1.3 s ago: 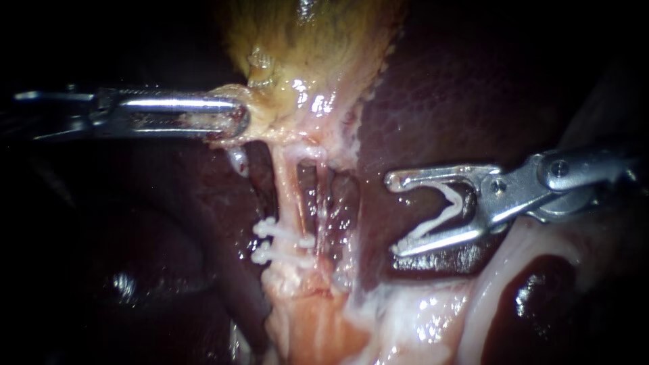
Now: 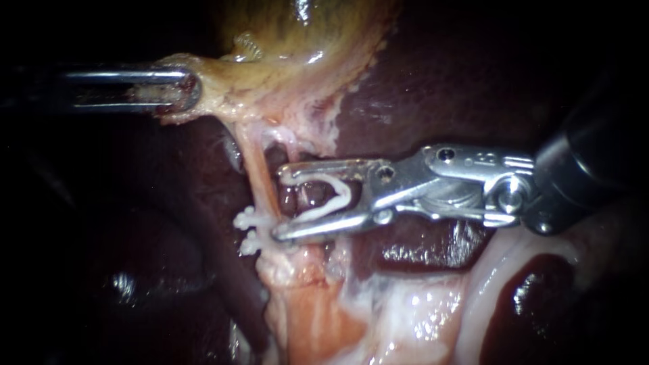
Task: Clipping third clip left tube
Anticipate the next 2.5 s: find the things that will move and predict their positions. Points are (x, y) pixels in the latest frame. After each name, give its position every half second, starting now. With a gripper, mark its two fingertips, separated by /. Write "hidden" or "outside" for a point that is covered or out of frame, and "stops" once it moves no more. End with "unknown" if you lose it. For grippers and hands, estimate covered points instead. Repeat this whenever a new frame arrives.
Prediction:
white surgical clip: (319, 199) (286, 186) (253, 178) (251, 176) (250, 172) (250, 168)
right gripper: (280, 172)/(273, 234) (250, 163)/(243, 219) (213, 154)/(204, 211) (209, 157)/(200, 202) (207, 165)/(203, 185) (206, 162)/(206, 175)

